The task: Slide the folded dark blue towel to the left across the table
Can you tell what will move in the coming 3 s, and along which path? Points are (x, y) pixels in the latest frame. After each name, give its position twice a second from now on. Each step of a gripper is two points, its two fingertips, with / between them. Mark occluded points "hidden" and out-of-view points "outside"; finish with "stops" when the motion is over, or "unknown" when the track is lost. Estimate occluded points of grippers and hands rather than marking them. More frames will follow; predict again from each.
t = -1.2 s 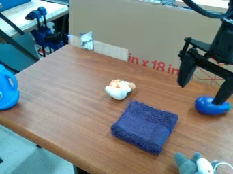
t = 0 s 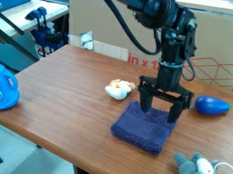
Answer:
folded dark blue towel: (145, 127) (139, 132) (116, 139) (103, 136) (83, 129) (72, 125) (70, 125)
black robot gripper: (145, 112)/(171, 122) (138, 130)/(162, 142) (117, 136)/(141, 147) (105, 133)/(127, 144) (84, 126)/(105, 134) (65, 115)/(86, 122) (52, 98)/(75, 107)

